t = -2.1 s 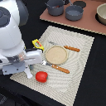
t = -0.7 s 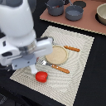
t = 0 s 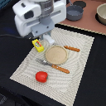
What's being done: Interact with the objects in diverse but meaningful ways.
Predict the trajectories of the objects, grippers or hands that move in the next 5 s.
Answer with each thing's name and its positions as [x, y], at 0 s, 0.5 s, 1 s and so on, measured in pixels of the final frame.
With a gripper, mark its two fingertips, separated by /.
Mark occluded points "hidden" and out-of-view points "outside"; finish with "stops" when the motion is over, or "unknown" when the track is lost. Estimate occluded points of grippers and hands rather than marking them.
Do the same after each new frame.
white toy bone: [49, 39] [60, 26] [65, 17] [69, 9] [74, 8] [74, 10] [73, 12] [73, 13] [73, 13] [73, 13] hidden
gripper: [42, 37]/[47, 35] [52, 25]/[57, 22] [60, 15]/[63, 13] [64, 8]/[67, 5] [69, 6]/[71, 4] [76, 3]/[79, 1] outside outside outside outside [85, 12]/[89, 9]

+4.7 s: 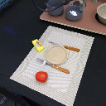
gripper: [88, 3]/[92, 0] [81, 18]/[85, 16] [75, 36]/[79, 33] [70, 53]/[73, 49] [63, 63]/[65, 58] [53, 73]/[54, 67] [46, 78]/[48, 73] [43, 79]/[45, 73] [40, 81]/[42, 75] [39, 81]/[41, 76] [48, 76]/[50, 69]

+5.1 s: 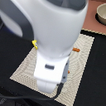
red toy bell pepper: hidden hidden hidden [57, 30] [58, 21] [61, 10] [65, 4] [68, 2] [70, 2] [71, 6] [71, 10]
gripper: [50, 72]/[52, 66] [55, 55]/[55, 49] [55, 44]/[56, 38] [56, 34]/[56, 29] [58, 24]/[57, 19] [61, 14]/[60, 10] [66, 4]/[64, 1] outside [72, 1]/outside [74, 5]/[73, 2] [75, 5]/[74, 3]

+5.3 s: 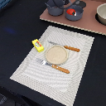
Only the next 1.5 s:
gripper: outside outside [77, 1]/outside [69, 10]/[69, 7]

